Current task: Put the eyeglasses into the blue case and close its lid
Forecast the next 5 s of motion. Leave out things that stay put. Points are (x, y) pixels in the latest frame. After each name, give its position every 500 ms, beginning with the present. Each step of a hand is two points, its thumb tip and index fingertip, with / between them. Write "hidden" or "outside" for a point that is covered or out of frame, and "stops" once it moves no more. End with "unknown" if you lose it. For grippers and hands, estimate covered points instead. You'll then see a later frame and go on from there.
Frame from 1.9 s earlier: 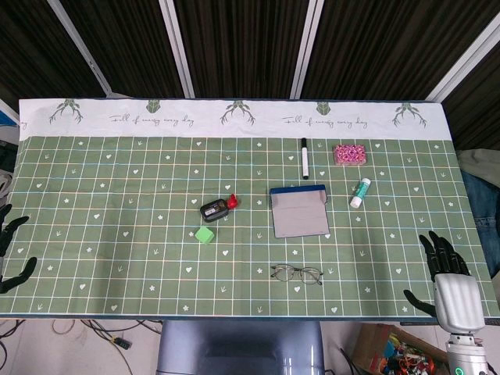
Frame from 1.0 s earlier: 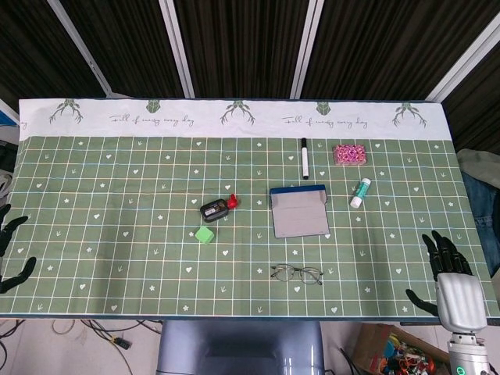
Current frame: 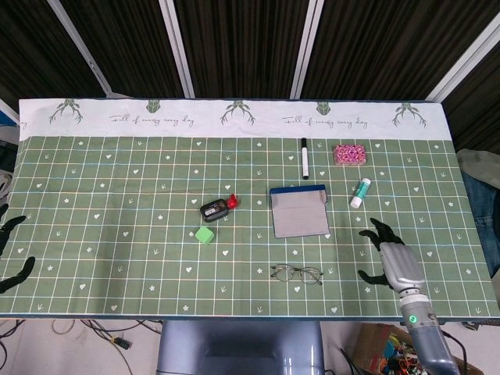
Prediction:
wire-frame eyeglasses: (297, 274) (297, 274) (297, 274) (297, 274) (297, 274) (297, 274) (296, 273) (295, 273) (295, 269) (305, 251) (312, 219)
right robot hand: (359, 271)/(359, 233) (320, 280)/(320, 249) (307, 282)/(305, 259) (300, 278)/(300, 261) (297, 273)/(299, 263) (296, 270)/(297, 265) (296, 271)/(297, 267) (295, 270)/(297, 267) (295, 267)/(297, 264) (305, 248)/(305, 245) (312, 217)/(313, 214)

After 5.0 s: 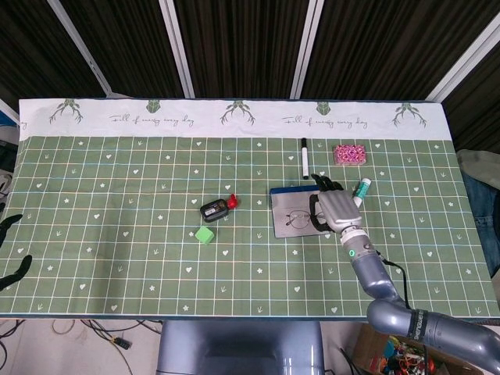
wire-frame eyeglasses: (312, 219) (309, 211) (302, 212) (305, 207) (305, 205) stops
right robot hand: (312, 217)/(313, 214) (309, 209)/(309, 206) (302, 210)/(302, 207) (305, 205)/(305, 202) (304, 204)/(305, 201) (302, 203)/(303, 200) (303, 203)/(302, 199) (306, 205)/(300, 193) (311, 209)/(299, 183) (325, 226)/(314, 195) (329, 235)/(319, 201)

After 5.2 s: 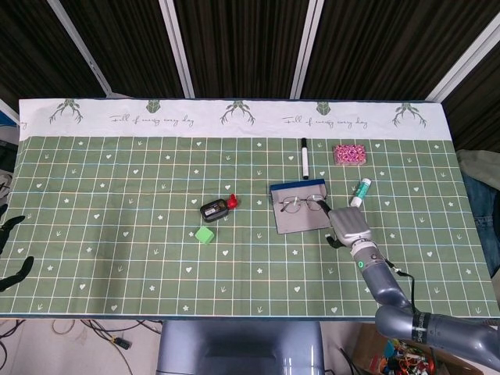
right robot hand: (328, 237)/(318, 202) (315, 234)/(303, 200) (314, 231)/(303, 200) (315, 232)/(304, 200) (314, 230)/(304, 200) (314, 227)/(303, 196) (311, 223)/(301, 192) (309, 220)/(300, 190) (314, 224)/(305, 194) (325, 232)/(315, 201) (334, 234)/(325, 203)

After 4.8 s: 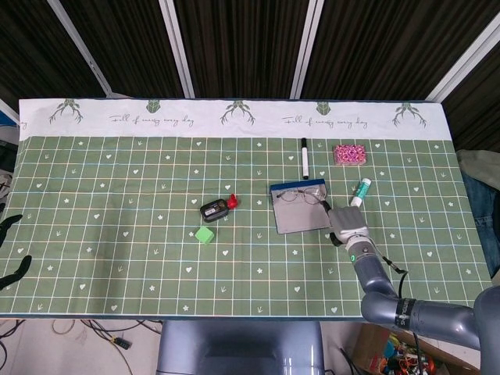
right robot hand: (331, 233)/(323, 202) (337, 236)/(330, 205) (333, 235)/(324, 204) (331, 233)/(322, 201) (330, 229)/(322, 198) (327, 227)/(320, 196) (324, 234)/(315, 195) (318, 242)/(309, 195) (312, 239)/(305, 195) (307, 235)/(301, 195) (305, 234)/(299, 197)

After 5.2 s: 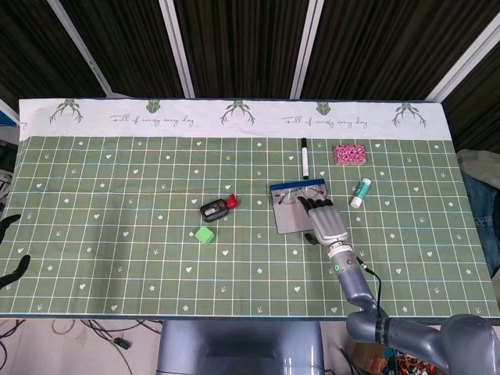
wire-frame eyeglasses: (300, 195) (300, 194) (299, 190) (298, 184) (298, 182) (298, 182) (298, 182) (297, 185) (296, 194) (299, 207) (301, 211)
blue glasses case: (300, 206) (300, 206) (299, 201) (298, 191) (296, 184) (296, 184) (296, 184) (296, 188) (295, 195) (298, 209) (301, 212)
right robot hand: (305, 234)/(298, 197) (305, 230)/(298, 195) (305, 225)/(298, 193) (302, 210)/(296, 185) (301, 200)/(297, 181) (302, 199)/(301, 190) (302, 198)/(301, 194) (301, 202)/(301, 199) (302, 210)/(301, 207) (312, 220)/(312, 216) (314, 218)/(313, 213)

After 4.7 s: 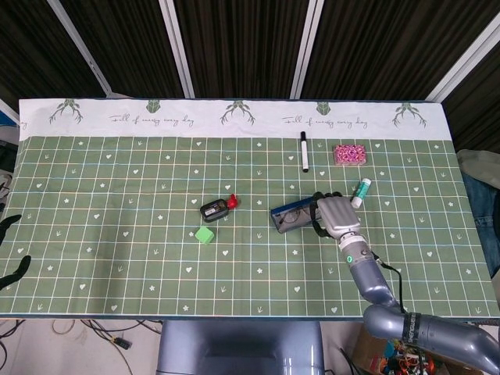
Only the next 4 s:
blue glasses case: (301, 213) (302, 211) (302, 208) (301, 205) (300, 203) stops
right robot hand: (314, 221)/(314, 217) (314, 215)/(313, 209) (313, 209)/(312, 200) (311, 205)/(310, 195) (309, 201)/(308, 191) (309, 197)/(307, 187) (308, 195)/(306, 185) (306, 194)/(301, 173) (305, 193)/(296, 156)

